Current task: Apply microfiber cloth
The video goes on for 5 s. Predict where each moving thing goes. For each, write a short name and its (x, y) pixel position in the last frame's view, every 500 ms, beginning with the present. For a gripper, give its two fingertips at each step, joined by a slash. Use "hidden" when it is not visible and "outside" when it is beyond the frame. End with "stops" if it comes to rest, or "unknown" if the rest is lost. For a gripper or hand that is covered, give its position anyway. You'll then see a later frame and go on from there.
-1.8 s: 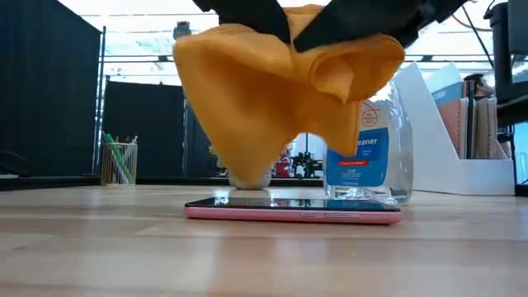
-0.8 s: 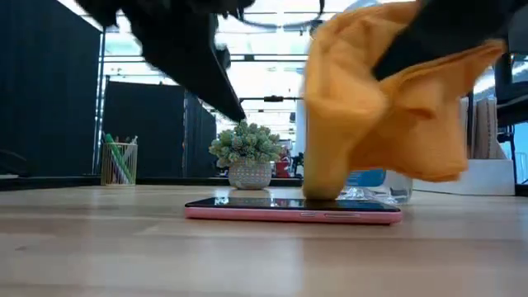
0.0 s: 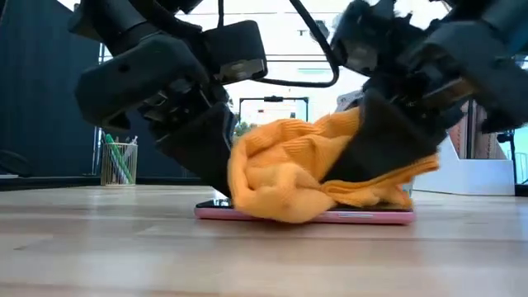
orange microfiber cloth: (323, 168) (452, 167) (315, 163) (313, 161) (311, 160) (357, 160) (436, 161) (424, 177) (378, 176) (400, 111) (375, 162)
pink smartphone: (304, 210) (306, 210) (306, 211) (310, 211) (313, 211) (313, 211) (312, 210) (295, 209) (268, 215) (248, 213) (245, 213)
glass cleaner spray bottle: (367, 109) (367, 109) (367, 109) (367, 109) (367, 109) (367, 109) (367, 109) (367, 109) (367, 109) (356, 111) (356, 111)
left gripper: (244, 204)/(250, 200) (247, 205)/(253, 200) (247, 205)/(253, 200) (250, 206)/(256, 201) (254, 207)/(259, 202) (259, 174)/(265, 169) (265, 118)/(271, 114) (241, 183)/(248, 180) (233, 195)/(240, 191) (267, 106)/(272, 101) (168, 221)/(179, 218)
right gripper: (322, 181)/(326, 177) (474, 188)/(477, 181) (310, 173)/(315, 169) (306, 172)/(311, 167) (301, 170)/(306, 166) (368, 163)/(373, 159) (482, 154)/(487, 148) (430, 195)/(433, 189) (369, 196)/(373, 191) (390, 84)/(395, 79) (370, 172)/(375, 167)

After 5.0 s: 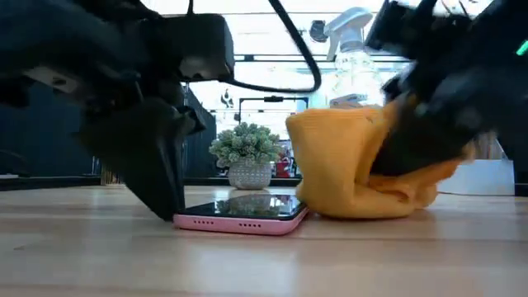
orange microfiber cloth: (375, 162) (346, 120) (326, 122) (351, 169) (371, 144) (316, 142) (367, 159) (491, 153) (487, 181) (488, 188) (488, 188)
pink smartphone: (245, 213) (263, 212) (276, 212) (280, 212) stops
left gripper: (168, 221)/(179, 218) (213, 173)/(220, 169) (243, 166)/(248, 162) (250, 199)/(257, 195) (256, 200)/(263, 196) (258, 200)/(265, 196) (259, 169)/(265, 164) (258, 116)/(264, 111) (234, 113)/(240, 109) (238, 65)/(242, 61) (227, 53)/(194, 69)
right gripper: (370, 172)/(375, 167) (340, 111)/(345, 107) (311, 118)/(317, 113) (346, 193)/(351, 187) (382, 147)/(386, 141) (311, 148)/(316, 143) (379, 176)/(383, 171) (526, 153)/(526, 148) (526, 169)/(526, 173) (436, 71)/(441, 71) (419, 21)/(441, 56)

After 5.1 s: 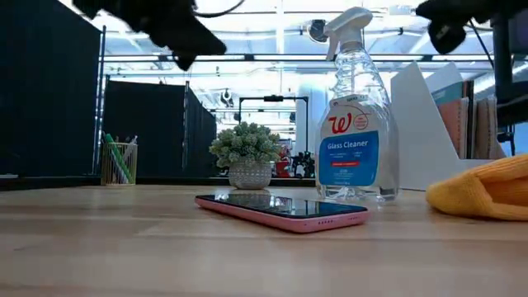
left gripper: (225, 50)/(184, 70) (200, 62)/(157, 73) (153, 50)/(114, 80) (139, 64)/(101, 98) (132, 71)/(99, 103) (128, 66)/(103, 103) stops
right gripper: (415, 11)/(441, 53) (422, 35)/(450, 73) (432, 40)/(456, 83) (417, 68)/(446, 111) (416, 68)/(445, 111) (417, 68)/(445, 111) (417, 68)/(446, 114) stops

